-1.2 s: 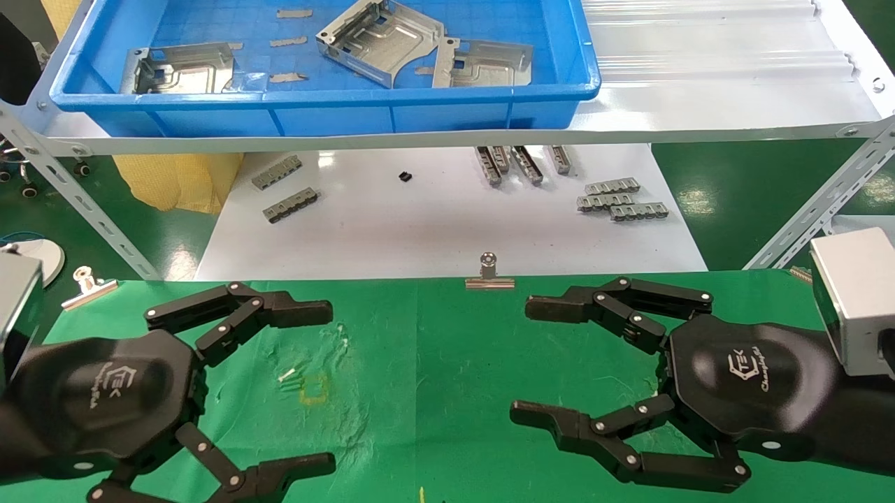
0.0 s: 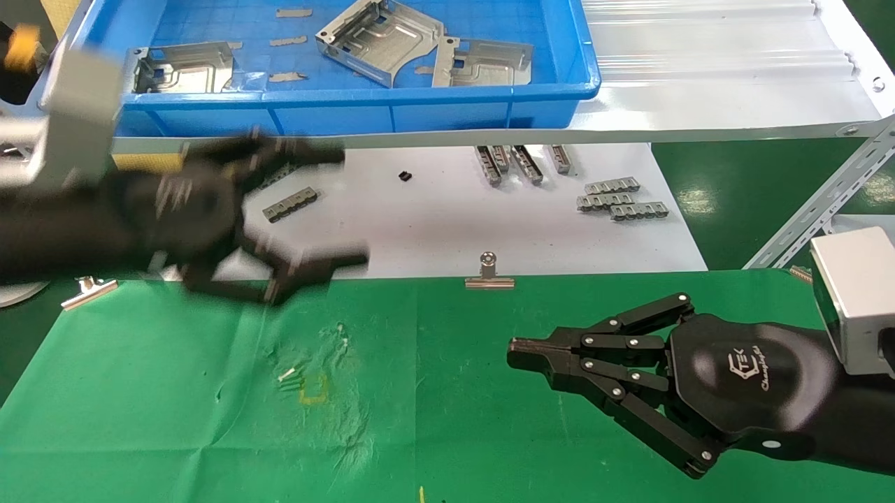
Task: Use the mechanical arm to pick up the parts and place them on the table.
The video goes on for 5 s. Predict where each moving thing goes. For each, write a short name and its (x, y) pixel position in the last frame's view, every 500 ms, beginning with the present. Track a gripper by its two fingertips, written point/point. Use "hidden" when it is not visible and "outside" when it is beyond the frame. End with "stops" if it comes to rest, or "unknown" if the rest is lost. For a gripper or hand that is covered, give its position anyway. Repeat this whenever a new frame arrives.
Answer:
stamped silver metal bracket: (380, 38) (380, 38) (380, 38) (380, 38) (383, 36) (385, 14) (371, 78) (345, 209) (324, 319) (321, 352) (319, 373)
robot's left gripper: (359, 192)/(333, 120) (371, 5)/outside (377, 21)/outside (377, 31)/(338, 3) (368, 22)/(350, 9) outside outside (367, 114)/(365, 102) (338, 294)/(339, 284) (330, 336)/(332, 327) (344, 332)/(345, 314)
robot's right gripper: (556, 357)/(556, 351) (556, 357)/(556, 351) (556, 359)/(556, 349) (558, 376)/(560, 335) (568, 402)/(572, 317) (577, 414)/(580, 309) stops

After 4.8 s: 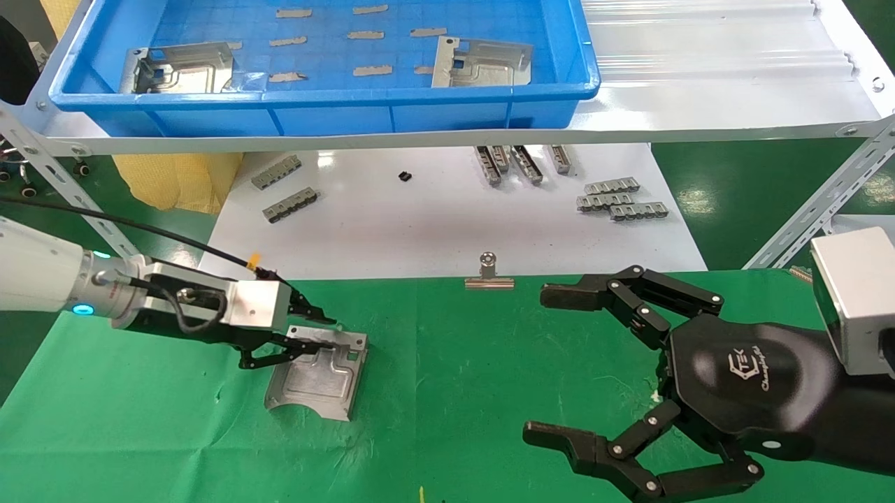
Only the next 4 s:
robot's left gripper: (337, 337)/(339, 324) (348, 317)/(344, 286) (345, 323)/(337, 269) (345, 314)/(330, 252) (340, 317)/(324, 247) (334, 356)/(321, 268) (329, 450)/(328, 326) (328, 459)/(329, 331) (329, 451)/(328, 326)

